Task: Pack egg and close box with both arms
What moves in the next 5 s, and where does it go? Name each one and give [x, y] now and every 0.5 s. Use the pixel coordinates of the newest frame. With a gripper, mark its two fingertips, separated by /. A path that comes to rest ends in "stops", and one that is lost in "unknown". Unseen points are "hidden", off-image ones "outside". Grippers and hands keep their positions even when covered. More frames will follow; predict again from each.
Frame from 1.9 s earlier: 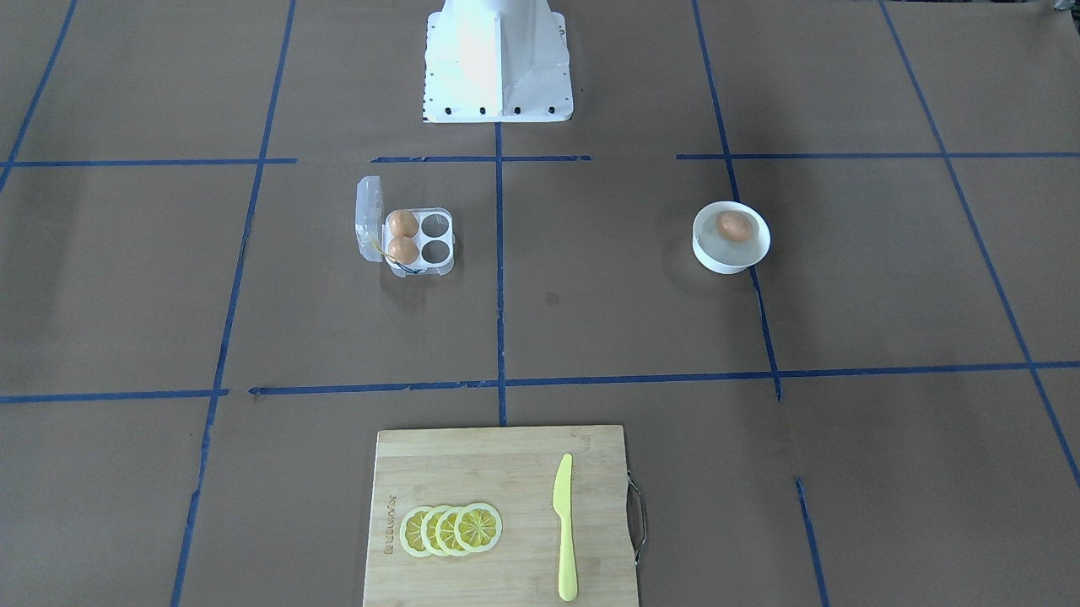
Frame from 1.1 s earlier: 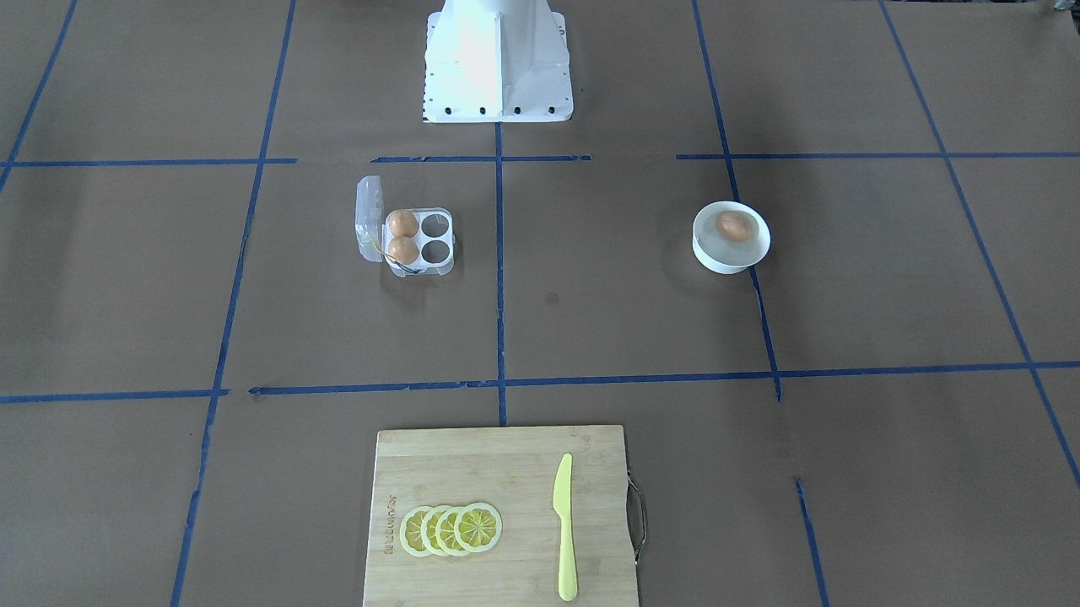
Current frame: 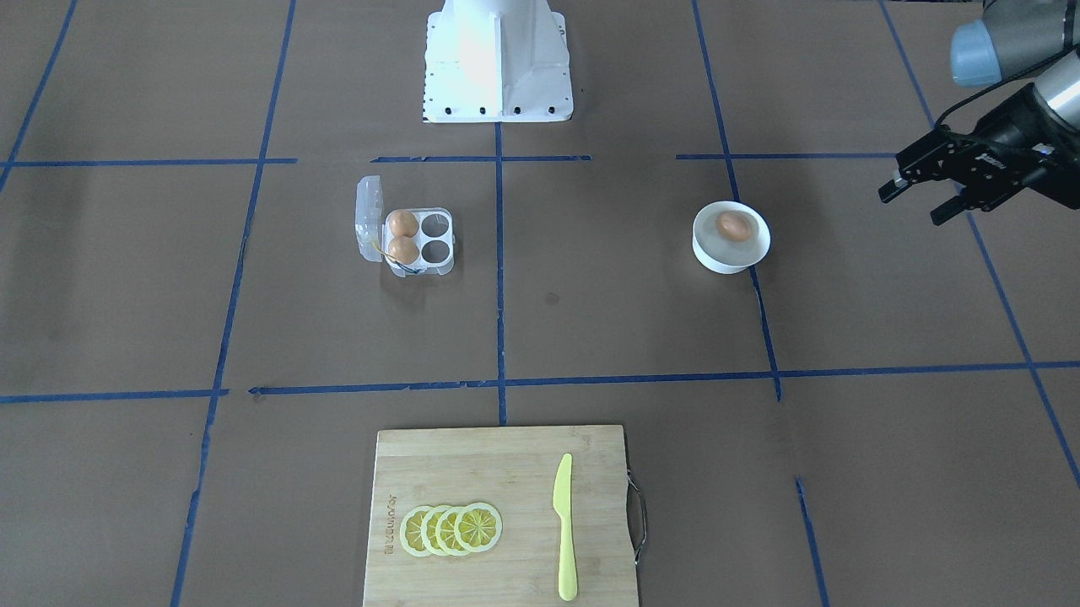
robot's left gripper: [936, 220]/[886, 199] [804, 211]/[760, 212] [755, 215]/[708, 233] [749, 219]/[704, 242] [760, 217]/[719, 241] [753, 221]/[714, 245] [750, 222]/[712, 245] [747, 219]/[710, 242] stops

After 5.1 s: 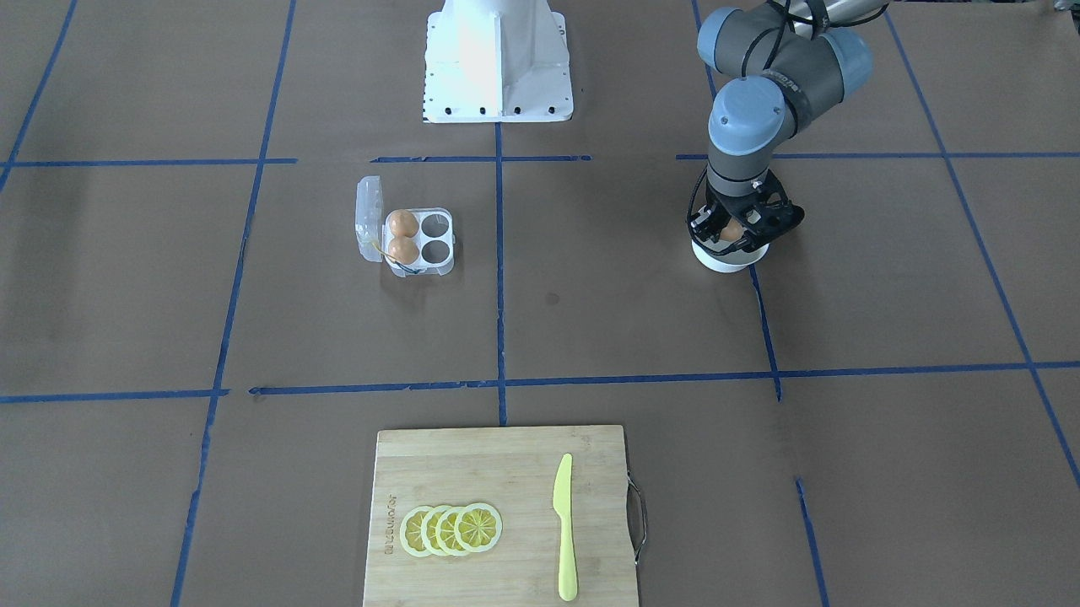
brown egg: [731, 228] [700, 228] [669, 228] [583, 226] [466, 223] [448, 218] [429, 213] stops
robot's left gripper: [741, 224]/[717, 239] [751, 223]/[726, 238] [727, 229]/[698, 241] [589, 229]/[558, 230] [475, 229]/[444, 224] [448, 221]/[418, 215] [445, 220]/[416, 214] [451, 225]/[410, 216] [464, 240]/[414, 229] [572, 266]/[520, 250] [688, 288]/[632, 267]
robot's right gripper: outside outside outside outside outside outside outside outside outside outside [173, 252]/[113, 265]

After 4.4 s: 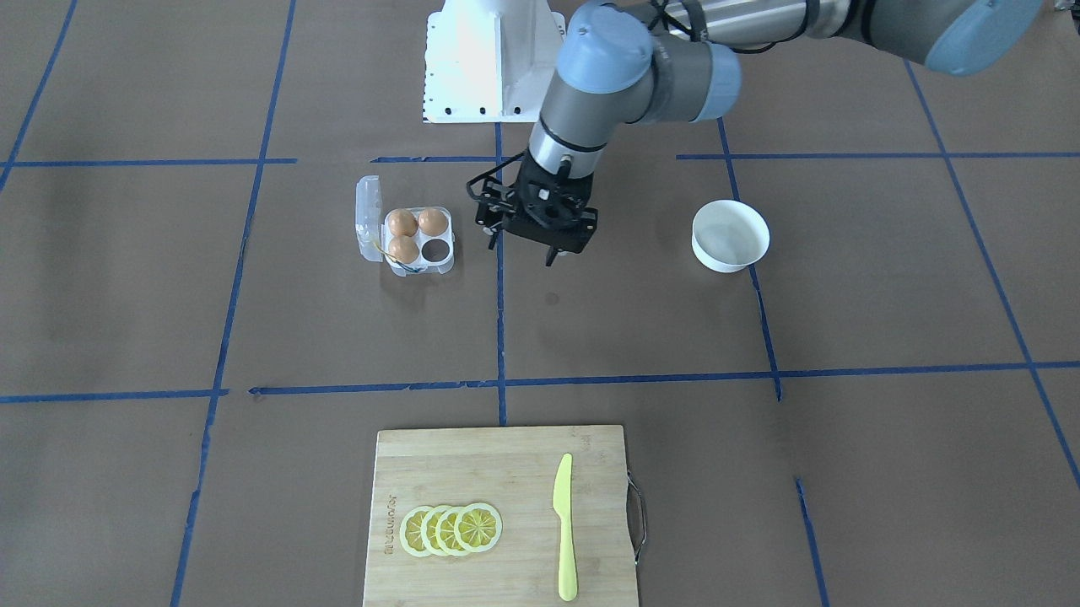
robot's left gripper: [542, 263]/[491, 248] [668, 281]/[612, 261] [738, 303]/[679, 282] [746, 306]/[688, 286] [773, 314]/[712, 293] [902, 331]/[834, 308] outside/[1009, 291] outside outside outside outside
robot's right gripper: outside [138, 253]/[76, 267] [284, 247]/[228, 256] [392, 235]/[337, 241] [401, 207]/[343, 209] [204, 241]/[139, 239] outside outside outside outside outside

